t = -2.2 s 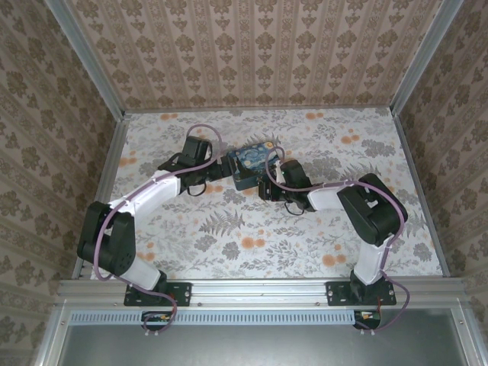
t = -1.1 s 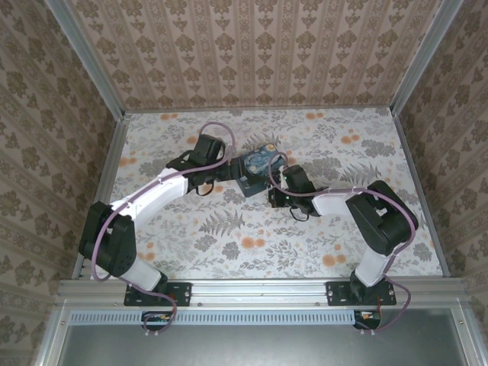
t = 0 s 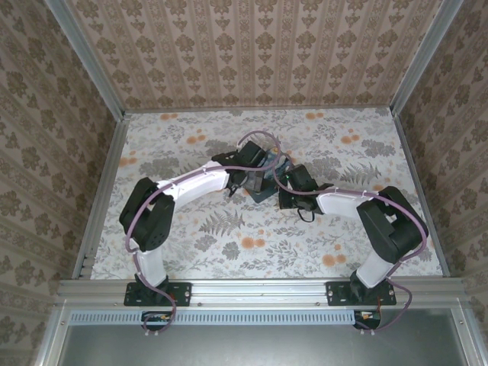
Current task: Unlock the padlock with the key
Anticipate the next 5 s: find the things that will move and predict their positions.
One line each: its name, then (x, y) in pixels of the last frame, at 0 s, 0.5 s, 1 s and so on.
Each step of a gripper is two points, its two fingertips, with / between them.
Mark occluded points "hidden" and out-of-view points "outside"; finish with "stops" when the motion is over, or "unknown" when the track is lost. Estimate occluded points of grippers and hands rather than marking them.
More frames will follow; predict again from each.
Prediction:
blue Starry Night tin box: (269, 175) (270, 174) (271, 172) (269, 169) (265, 165) (264, 164) (262, 162) stops
small blue padlock: (279, 191) (279, 191) (279, 192) (278, 188) (278, 179) (279, 176) (280, 172) (281, 170) (283, 168) (285, 165) (288, 158)
small silver keys: (279, 201) (278, 202) (277, 202) (276, 197) (277, 187) (277, 184) (280, 180) (280, 178) (283, 176) (285, 173) (287, 165)
robot's left gripper: (228, 174)/(254, 180) (230, 174)/(256, 180) (231, 173)/(257, 179) (232, 172)/(258, 178) (233, 170)/(258, 175) (234, 170)/(259, 174) (235, 170)/(259, 174) (236, 170)/(260, 174) (238, 168)/(261, 172) stops
robot's right gripper: (283, 198)/(284, 198) (282, 197)/(283, 197) (278, 194)/(279, 195) (277, 187)/(278, 188) (277, 178)/(278, 179) (279, 175)/(279, 176) (279, 172)/(280, 172) (280, 170)/(281, 171) (279, 165)/(280, 166) (285, 169)/(286, 169) (287, 147)/(288, 148)

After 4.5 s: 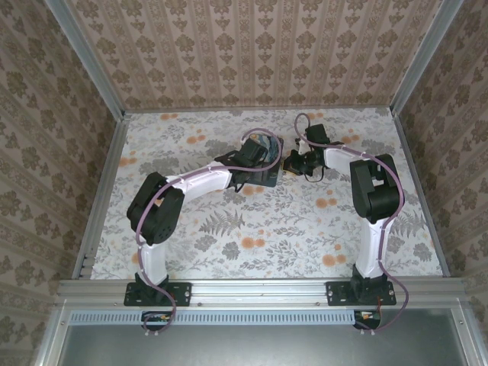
blue Starry Night tin box: (263, 160) (263, 160) (262, 163) (261, 167) (261, 169) stops
small blue padlock: (285, 165) (288, 158) (291, 165) (285, 184) (273, 203) (261, 222) (256, 230) stops
small silver keys: (285, 173) (287, 165) (291, 174) (286, 193) (274, 213) (262, 233) (258, 241) stops
robot's left gripper: (240, 168)/(263, 172) (241, 169)/(263, 172) (237, 168)/(262, 172) (230, 176)/(255, 181) (206, 167)/(234, 168) (198, 179)/(226, 180) (194, 177)/(222, 178) (166, 162)/(196, 162) (128, 169)/(158, 165) (140, 176)/(167, 174) (143, 174)/(169, 172)
robot's right gripper: (285, 168)/(286, 169) (287, 148)/(288, 148) (292, 166)/(293, 167) (275, 203)/(276, 203) (251, 239)/(252, 239) (250, 234)/(256, 235) (277, 210)/(296, 216) (303, 168)/(327, 175) (329, 153)/(356, 160) (338, 157)/(366, 163) (329, 177)/(356, 178)

